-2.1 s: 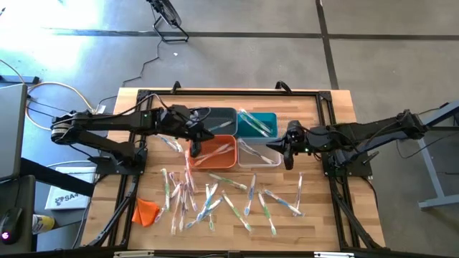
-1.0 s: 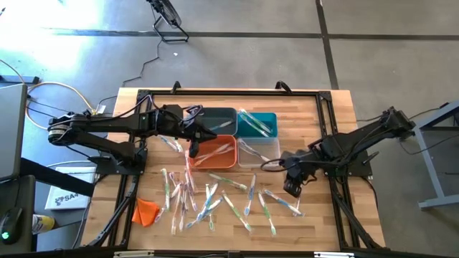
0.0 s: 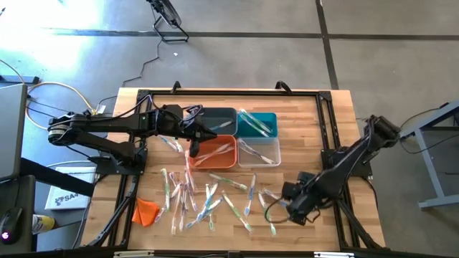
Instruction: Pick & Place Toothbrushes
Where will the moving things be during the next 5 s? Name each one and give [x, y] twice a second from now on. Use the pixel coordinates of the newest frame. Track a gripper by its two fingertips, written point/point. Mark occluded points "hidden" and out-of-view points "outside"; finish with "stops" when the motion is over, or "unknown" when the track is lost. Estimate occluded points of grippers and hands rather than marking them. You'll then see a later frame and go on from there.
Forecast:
blue wrapped toothbrush: [283, 203] [283, 203] [283, 203] [283, 202] [284, 196] [275, 153] [266, 120] [264, 112] [263, 110] [260, 113] [246, 121]
robot's left gripper: [217, 135]/[217, 136] [217, 135]/[217, 136] [217, 135]/[217, 136] [217, 135]/[217, 137] [217, 135]/[217, 136] [217, 135]/[217, 136] [217, 134]/[217, 136] [217, 135]/[217, 136] [222, 132]/[222, 133] [225, 126]/[225, 129] [226, 122]/[226, 129]
robot's right gripper: [293, 206]/[295, 197] [287, 212]/[290, 203] [289, 209]/[292, 201] [290, 207]/[290, 205] [293, 198]/[293, 196] [284, 161]/[285, 159] [265, 121]/[266, 120] [260, 120]/[261, 119] [260, 118]/[261, 117] [256, 120]/[257, 119] [244, 128]/[245, 126]

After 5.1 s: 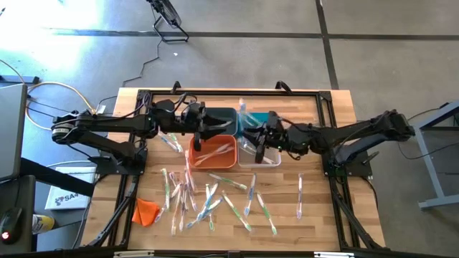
blue wrapped toothbrush: [243, 123] [232, 133] [232, 133] [231, 132] [229, 131] [226, 129] [216, 113] [212, 108] [211, 116] [212, 120] [217, 121]
robot's left gripper: [227, 123]/[226, 129] [232, 128]/[231, 134] [234, 129]/[233, 136] [234, 129]/[233, 131] [234, 129]/[233, 131] [228, 124]/[227, 125] [218, 110]/[218, 111] [216, 106]/[216, 107] [214, 114]/[215, 115] [212, 116]/[213, 118] [214, 114]/[216, 120]
robot's right gripper: [240, 131]/[241, 129] [229, 140]/[230, 138] [229, 140]/[229, 138] [229, 140]/[229, 138] [228, 142]/[230, 137] [243, 140]/[246, 128] [259, 122]/[264, 111] [272, 94]/[282, 87] [272, 90]/[282, 83] [269, 92]/[279, 85] [261, 97]/[271, 89]

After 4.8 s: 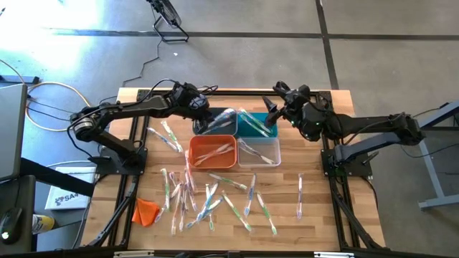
robot's left gripper: [213, 115]/[215, 120] [216, 112]/[219, 117] [225, 117]/[226, 120] [231, 121]/[231, 122] [228, 119]/[228, 119] [220, 128]/[220, 128] [217, 145]/[217, 145] [208, 131]/[208, 131] [205, 133]/[205, 133] [209, 135]/[209, 135] [209, 136]/[209, 136]
robot's right gripper: [263, 96]/[273, 88] [257, 101]/[265, 94] [252, 109]/[258, 101] [252, 111]/[253, 109] [246, 122]/[246, 122] [247, 136]/[247, 136] [246, 141]/[246, 140] [248, 142]/[248, 142] [249, 143]/[249, 143] [249, 143]/[249, 143] [250, 148]/[250, 148]

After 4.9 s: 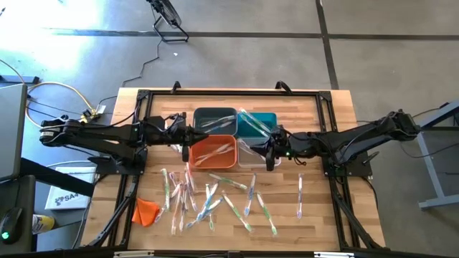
robot's right gripper: [250, 147]/[250, 147] [254, 149]/[254, 149] [260, 158]/[260, 158] [272, 166]/[272, 166] [291, 187]/[291, 187] [306, 201]/[306, 201] [308, 207]/[308, 207] [300, 208]/[307, 208] [292, 203]/[299, 203] [294, 196]/[300, 196] [297, 192]/[304, 192]

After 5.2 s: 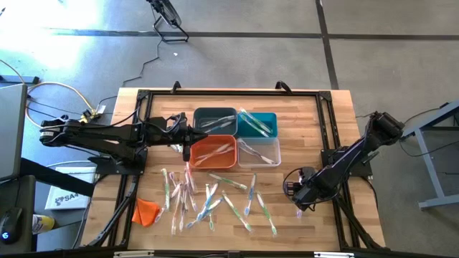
purple wrapped toothbrush: [300, 196] [300, 196] [300, 196] [298, 195] [297, 194] [296, 193] [283, 170] [271, 146] [265, 142] [260, 149] [257, 151]
robot's right gripper: [297, 192]/[303, 192] [297, 192]/[303, 192] [296, 193]/[302, 193] [297, 193]/[302, 193] [300, 193]/[300, 193] [295, 188]/[295, 188] [283, 170]/[284, 170] [268, 139]/[268, 139] [261, 140]/[262, 140] [258, 147]/[258, 147] [256, 151]/[258, 147]

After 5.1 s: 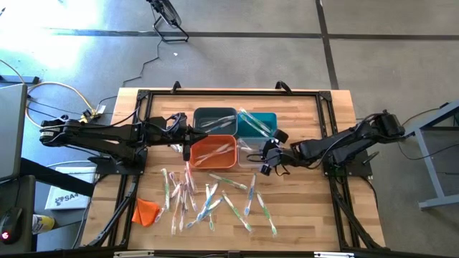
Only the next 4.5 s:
robot's right gripper: [256, 151]/[258, 146] [253, 147]/[256, 142] [259, 140]/[259, 139] [266, 147]/[266, 147] [266, 167]/[266, 166] [269, 198]/[269, 198] [269, 216]/[269, 216] [269, 213]/[274, 211] [268, 213]/[273, 211] [264, 217]/[269, 215]

